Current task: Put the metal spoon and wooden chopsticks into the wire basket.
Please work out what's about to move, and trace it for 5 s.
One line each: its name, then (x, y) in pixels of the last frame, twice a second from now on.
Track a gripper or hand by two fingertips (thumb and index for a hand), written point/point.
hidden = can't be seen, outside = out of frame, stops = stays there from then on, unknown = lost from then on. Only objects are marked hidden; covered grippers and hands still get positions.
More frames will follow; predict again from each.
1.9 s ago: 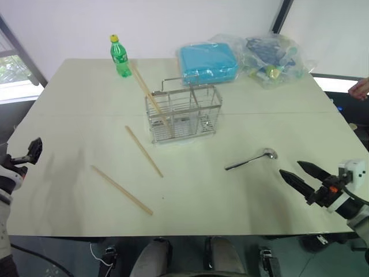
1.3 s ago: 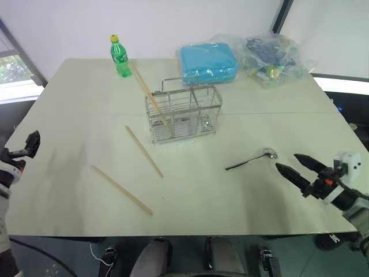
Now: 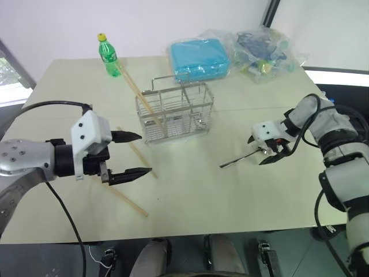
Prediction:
metal spoon: (247, 156) (245, 155) (231, 140) (206, 98) (189, 96) (191, 101) (194, 105) (200, 105) stops
wooden chopstick: (116, 193) (116, 192) (115, 193) (115, 192) (115, 192) (116, 192) (117, 190) (122, 189) stops
left gripper: (142, 137)/(153, 169) (143, 128)/(155, 160) (138, 120)/(150, 151) (135, 111)/(149, 141) (130, 102)/(145, 131) (90, 120)/(106, 135) (68, 141)/(88, 143) (80, 164)/(98, 159) (90, 166)/(100, 162) (89, 163)/(101, 158) (87, 160)/(101, 154)
right gripper: (247, 143)/(259, 164) (248, 151)/(248, 155) (236, 138)/(235, 141) (209, 102)/(208, 105) (191, 73)/(183, 81) (201, 94)/(202, 116) (206, 117)/(213, 148) (199, 124)/(201, 153) (199, 123)/(198, 150) (200, 120)/(198, 147) (200, 118)/(197, 145)

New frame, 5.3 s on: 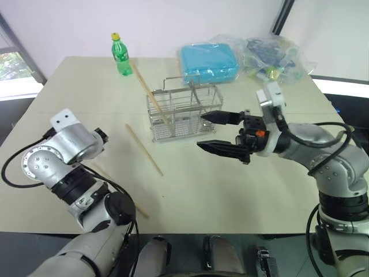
wooden chopstick: (120, 190) (120, 190) (120, 190) (112, 184) (81, 129) (74, 48) (125, 76) (166, 98) stops
left gripper: (86, 159)/(101, 152) (89, 167)/(103, 161) (94, 168)/(102, 164) (86, 158)/(90, 157) (45, 97)/(49, 97) (27, 4)/(33, 4) (106, 23)/(116, 25) (161, 31)/(177, 33) (115, 12)/(138, 15) (97, 93)/(118, 93) (117, 131)/(126, 128)
right gripper: (200, 116)/(197, 143) (200, 115)/(196, 141) (201, 114)/(196, 140) (203, 115)/(198, 141) (207, 116)/(203, 142) (209, 114)/(204, 137) (213, 113)/(206, 135) (215, 111)/(206, 134) (210, 112)/(203, 134) (205, 114)/(198, 136) (205, 116)/(197, 138)
human hand: outside (357, 107)/(360, 109) (354, 106)/(359, 106) (350, 110)/(354, 112) (343, 113)/(344, 118) outside outside outside outside outside outside

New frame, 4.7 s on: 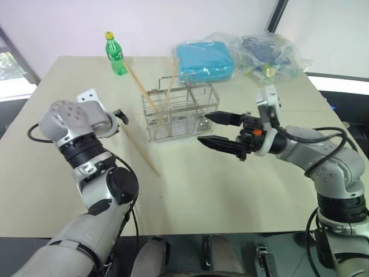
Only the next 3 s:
wooden chopstick: (141, 151) (142, 151) (134, 105) (126, 59) (147, 73) (162, 96) (160, 97)
left gripper: (108, 130)/(126, 125) (123, 131)/(126, 130) (117, 76)/(121, 77) (111, 22)/(115, 24) (139, 23)/(148, 25) (133, 30)/(156, 38) (102, 33)/(131, 53)
right gripper: (204, 115)/(197, 138) (205, 116)/(197, 138) (206, 116)/(197, 138) (207, 117)/(198, 138) (215, 114)/(205, 134) (231, 105)/(220, 125) (244, 99)/(232, 119)

